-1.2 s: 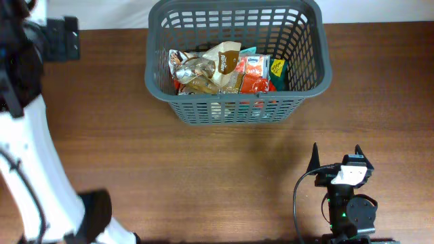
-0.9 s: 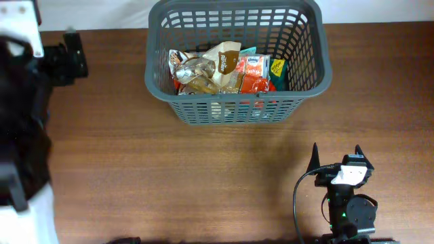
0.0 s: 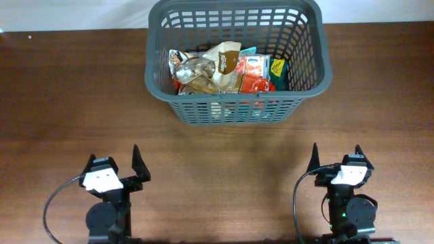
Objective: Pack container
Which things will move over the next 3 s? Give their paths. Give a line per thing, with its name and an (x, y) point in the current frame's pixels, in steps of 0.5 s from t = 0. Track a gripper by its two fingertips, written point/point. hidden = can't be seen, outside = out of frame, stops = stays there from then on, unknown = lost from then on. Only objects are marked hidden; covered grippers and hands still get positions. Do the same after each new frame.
robot's left gripper: (97, 155)/(134, 146) (100, 159)/(138, 153) stops

